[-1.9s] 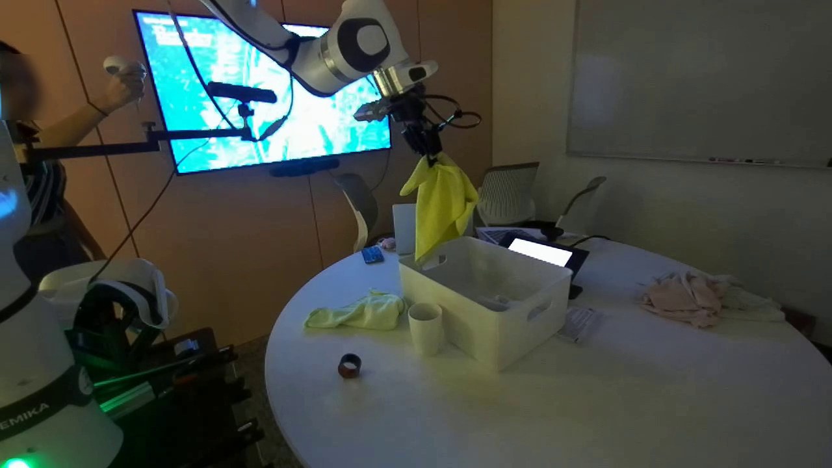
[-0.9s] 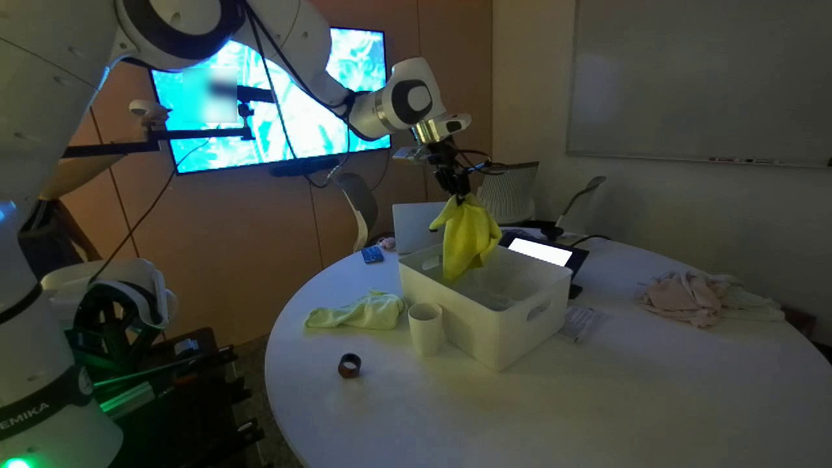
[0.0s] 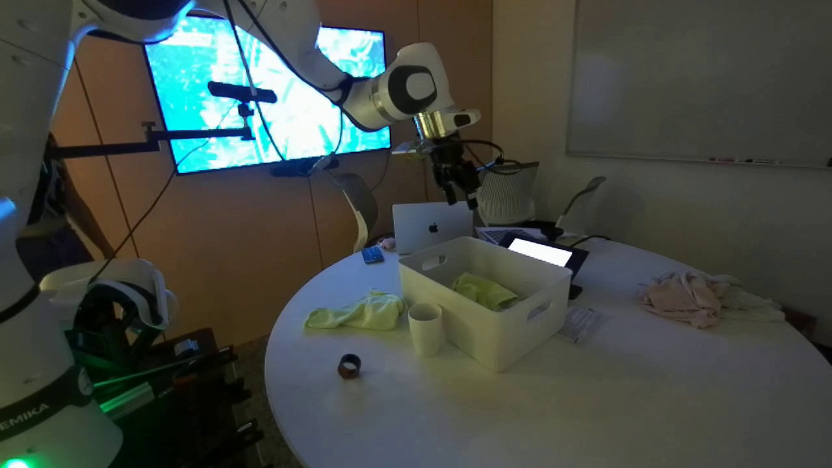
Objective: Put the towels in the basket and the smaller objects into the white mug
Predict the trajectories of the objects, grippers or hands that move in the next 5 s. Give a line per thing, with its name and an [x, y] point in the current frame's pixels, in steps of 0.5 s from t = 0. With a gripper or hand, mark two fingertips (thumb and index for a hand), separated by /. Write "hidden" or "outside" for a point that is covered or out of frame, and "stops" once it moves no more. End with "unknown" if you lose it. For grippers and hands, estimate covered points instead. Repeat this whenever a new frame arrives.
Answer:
gripper: [475, 208]/[455, 204] [442, 253]/[424, 244] [375, 320]/[362, 304] [341, 348]/[329, 329] [325, 351]/[315, 330] [319, 347]/[310, 324] [322, 345]/[311, 321] [325, 353]/[314, 328] [330, 362]/[318, 335] [339, 362]/[325, 334] [348, 366]/[332, 338]

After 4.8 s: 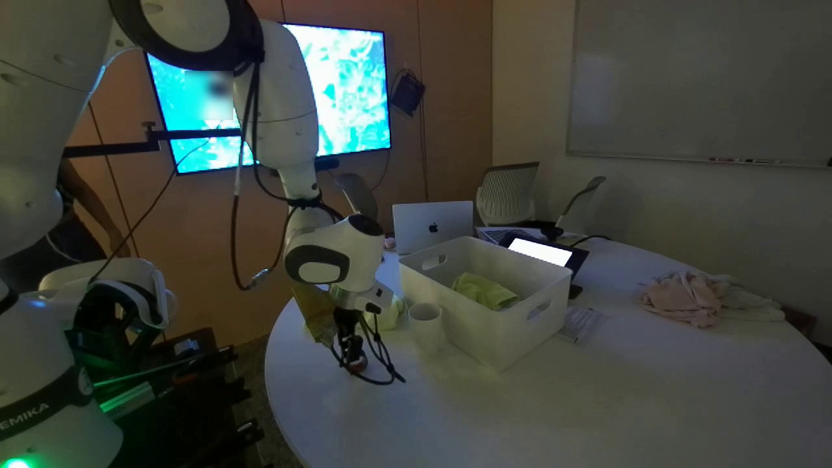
dark tape roll: [356, 363] [376, 354] [398, 347] [401, 345] [400, 346] [400, 345] [400, 344] [396, 342] [395, 342] [394, 335] [396, 316]
gripper: [344, 363]/[329, 335] [355, 366]/[338, 338] [368, 356]/[347, 331] [386, 344]/[364, 321] [397, 343]/[375, 321] [403, 347]/[381, 324] [403, 348]/[382, 326] [395, 344]/[385, 333] [391, 339]/[389, 337] [390, 332]/[388, 329] [391, 312]/[388, 310]

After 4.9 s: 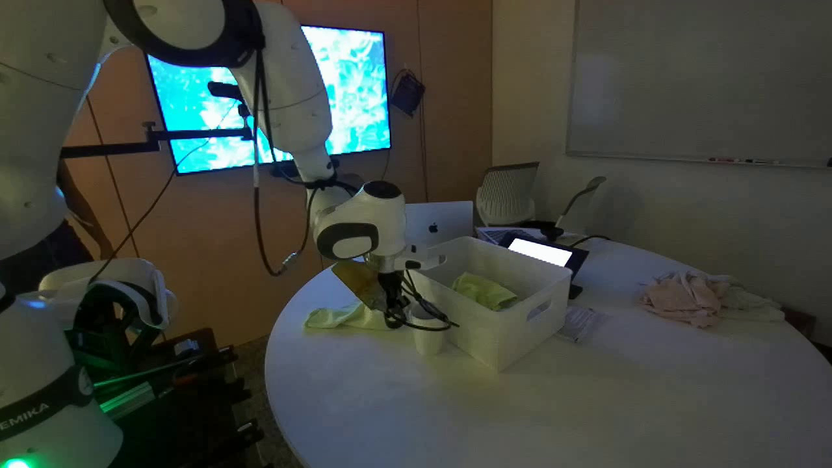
dark tape roll: [395, 319] [402, 299] [412, 292] [420, 292] [420, 296] [419, 301] [419, 305] [421, 304] [424, 303] [426, 308] hidden
human hand: outside [55, 152]/[71, 160] [69, 156]/[87, 162] [70, 157]/[88, 162] [71, 160]/[90, 165] [72, 164]/[91, 168] [73, 168]/[92, 170] [75, 169]/[94, 172] [77, 174]/[96, 180] [76, 172]/[96, 178] [69, 158]/[87, 162]
gripper: [390, 315]/[388, 313] [398, 295]/[395, 293] [408, 289]/[406, 287] [416, 288]/[414, 286] [417, 295]/[414, 293] [414, 303]/[412, 302] [413, 303]/[411, 301] [415, 300]/[413, 299] [420, 300]/[419, 298] [423, 305]/[421, 304] [431, 307]/[418, 296]

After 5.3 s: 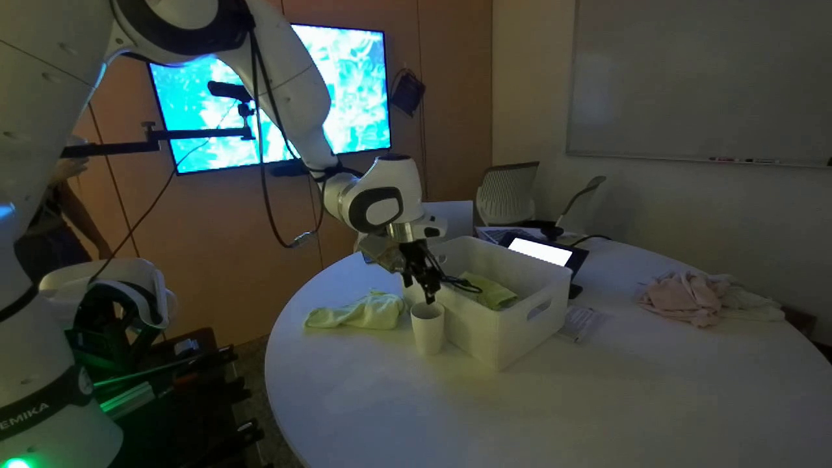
human hand: [69, 153]/[87, 159] [80, 150]/[99, 157] [96, 146]/[114, 152] [102, 147]/[120, 155] [101, 149]/[118, 156] [95, 151]/[112, 157] [96, 156]/[113, 161] [95, 163]/[112, 168] [90, 172]/[108, 177] [89, 181]/[107, 186] [90, 184]/[108, 190]
gripper: [431, 302]/[410, 287] [396, 298]/[374, 288] [367, 293]/[343, 288] [352, 283]/[328, 280] [340, 283]/[316, 281] [328, 292]/[304, 289] [319, 299]/[297, 295] [318, 307]/[297, 300] [327, 312]/[308, 304] [335, 321]/[316, 313] [334, 332]/[315, 323]

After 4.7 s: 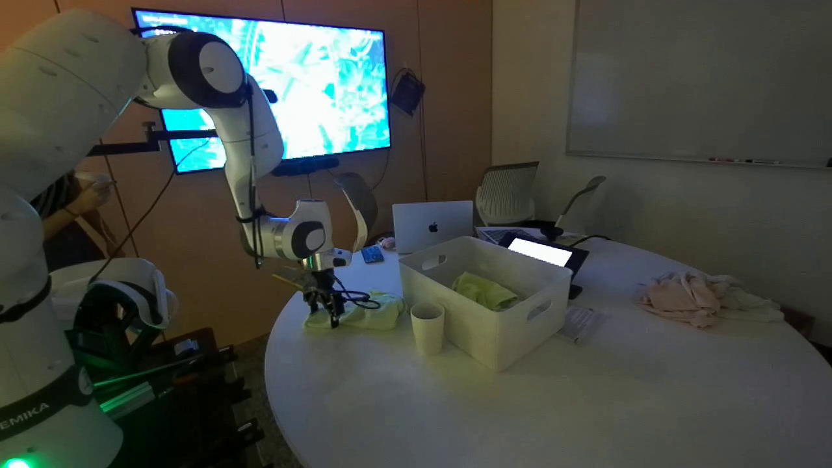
pale green towel: [360, 313] [360, 313] [365, 313] [371, 313] [377, 306] [381, 295] [384, 293] [389, 289] [397, 283] [400, 272] [413, 252]
human hand: [90, 183]/[108, 189] [90, 184]/[108, 191] outside outside [49, 108]/[65, 114] [45, 91]/[63, 98] [45, 75]/[65, 82] [42, 56]/[62, 63] [45, 44]/[65, 52] [56, 32]/[76, 40] [73, 22]/[92, 31]
gripper: [335, 325]/[316, 316] [334, 333]/[316, 324] [335, 332]/[329, 328] [347, 329]/[345, 328] [370, 299]/[368, 297] [376, 258]/[374, 257] [385, 236]/[383, 235] [391, 216]/[388, 215] [389, 196]/[387, 195] [394, 183]/[392, 183] [404, 159]/[402, 159]

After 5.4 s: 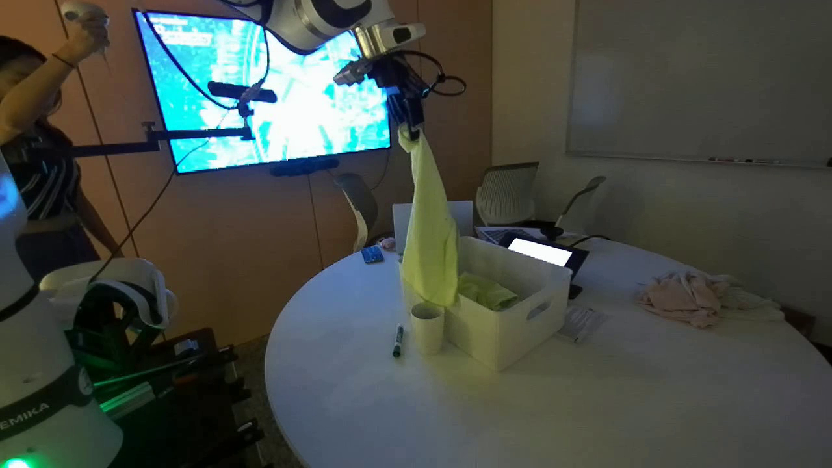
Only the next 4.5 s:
pale green towel: [429, 233] [435, 222] [447, 222] [471, 215] [484, 237] [490, 281] [491, 290] stops
human hand: [86, 17]/[105, 25] [117, 31]/[137, 39] [134, 34]/[151, 42] [141, 46]/[159, 52] [135, 63]/[153, 69] outside outside outside outside outside
gripper: [418, 141]/[416, 141] [435, 132]/[433, 132] [454, 136]/[451, 136] [463, 132]/[461, 131] [479, 153]/[477, 152] [492, 163]/[482, 160] [487, 167]/[473, 163] [458, 209]/[445, 203] [413, 279]/[401, 266] [388, 320]/[374, 303]

